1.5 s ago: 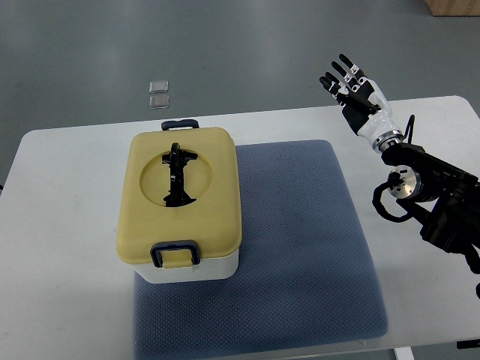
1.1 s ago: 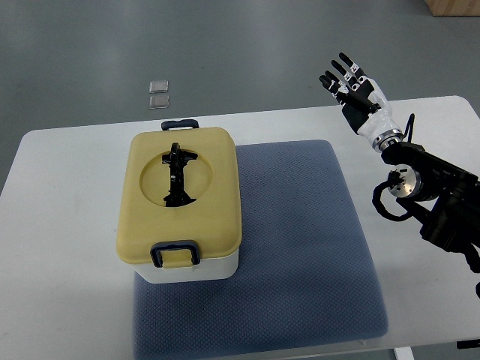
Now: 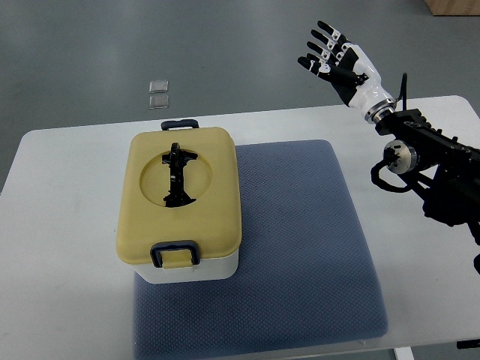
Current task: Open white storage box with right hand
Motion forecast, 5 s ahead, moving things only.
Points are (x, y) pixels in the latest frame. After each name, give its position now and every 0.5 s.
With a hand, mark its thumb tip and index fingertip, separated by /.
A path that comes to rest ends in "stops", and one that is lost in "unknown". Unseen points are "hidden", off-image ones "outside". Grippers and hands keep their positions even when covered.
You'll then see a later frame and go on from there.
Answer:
yellow box lid with black handle: (180, 194) (180, 194) (180, 194) (180, 194) (180, 194) (179, 192) (176, 178) (194, 147) (293, 120) (322, 149) (316, 169)
white and black robot hand: (319, 74)/(299, 60) (205, 101)/(157, 30) (196, 169)/(117, 152) (193, 183)/(136, 181) (190, 180)/(154, 185) (185, 176)/(165, 185) (180, 160)/(158, 170) (203, 127)/(179, 132) (308, 102)/(287, 99) (338, 134)/(319, 127) (330, 158)/(306, 140)

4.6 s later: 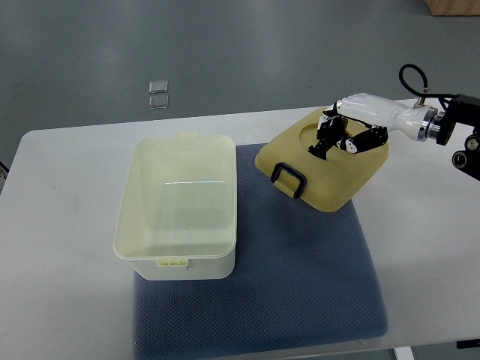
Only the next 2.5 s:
yellow box lid with black handle: (323, 158) (314, 172) (306, 185) (301, 193) stops
white and black robot hand: (338, 145)/(319, 137) (328, 161)/(302, 141) (318, 176)/(285, 145) (314, 171)/(277, 127) (317, 100)/(304, 59) (345, 73)/(325, 56)

